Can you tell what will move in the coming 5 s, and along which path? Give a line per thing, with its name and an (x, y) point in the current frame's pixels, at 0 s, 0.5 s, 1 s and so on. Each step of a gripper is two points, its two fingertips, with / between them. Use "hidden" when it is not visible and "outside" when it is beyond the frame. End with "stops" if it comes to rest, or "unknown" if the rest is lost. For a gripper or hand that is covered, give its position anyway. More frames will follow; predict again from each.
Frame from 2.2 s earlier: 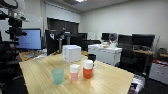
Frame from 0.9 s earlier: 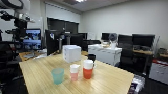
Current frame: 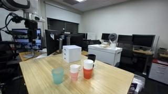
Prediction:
gripper: (34, 44)/(31, 43) (40, 45)/(37, 43) (44, 49)/(43, 47) (44, 51)/(43, 48) (47, 54)/(47, 50) (52, 60)/(51, 55) (53, 66)/(52, 60) (57, 72)/(55, 66) (60, 73)/(59, 67) (60, 73)/(62, 67) (59, 75)/(61, 69)

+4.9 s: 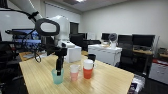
translucent teal cup: (58, 76) (58, 76) (58, 76) (58, 76) (59, 71) (61, 63) (66, 56) (73, 50) (79, 47) (85, 46) (88, 47)
gripper: (59, 75)/(61, 69) (58, 77)/(61, 71) (54, 79)/(57, 74) (54, 79)/(57, 75) (56, 74)/(58, 70) (56, 65)/(59, 62) (62, 58)/(64, 56) (71, 52)/(70, 51) (78, 49)/(77, 47) (84, 47)/(82, 46) (89, 49)/(86, 47)

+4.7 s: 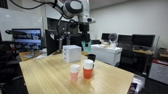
translucent teal cup: (87, 46) (90, 48) (91, 49) (92, 51) (91, 53) (89, 56) stops
gripper: (87, 48)/(84, 46) (90, 49)/(87, 48) (93, 50)/(89, 49) (93, 53)/(90, 51) (92, 54)/(88, 53) (89, 56)/(86, 54) (90, 52)/(86, 50) (92, 44)/(87, 44) (87, 52)/(85, 50) (82, 61)/(81, 57) (83, 63)/(81, 58)

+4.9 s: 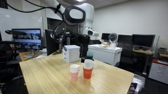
gripper: (82, 62)/(81, 58) (83, 62)/(82, 58) (84, 60)/(83, 56) (84, 60)/(82, 56) (84, 61)/(82, 57) (87, 62)/(85, 58) (92, 64)/(89, 60) (93, 63)/(90, 59) (93, 63)/(90, 59) (92, 63)/(89, 59) (88, 63)/(86, 59)

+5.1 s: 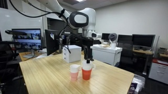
gripper: (88, 63)/(86, 59) (87, 65)/(85, 60) (87, 66)/(84, 62) stops

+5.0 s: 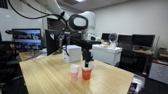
red cup: (87, 74) (87, 74) (87, 74) (87, 74) (87, 75) (87, 75) (87, 75) (87, 75) (89, 72) (92, 63) (95, 54)
white mug: (87, 66) (87, 66) (87, 66) (88, 66) (88, 67) (87, 67) (88, 67) (88, 67) (90, 64) (92, 55) (94, 46)
gripper: (86, 67)/(84, 63) (87, 68)/(85, 64) (88, 67)/(86, 63) (85, 70)/(83, 66) (85, 69)/(83, 65) (86, 69)/(84, 64) (88, 69)/(85, 65) (88, 69)/(86, 66) (90, 67)/(88, 64) (93, 58)/(91, 55) (95, 45)/(93, 44)

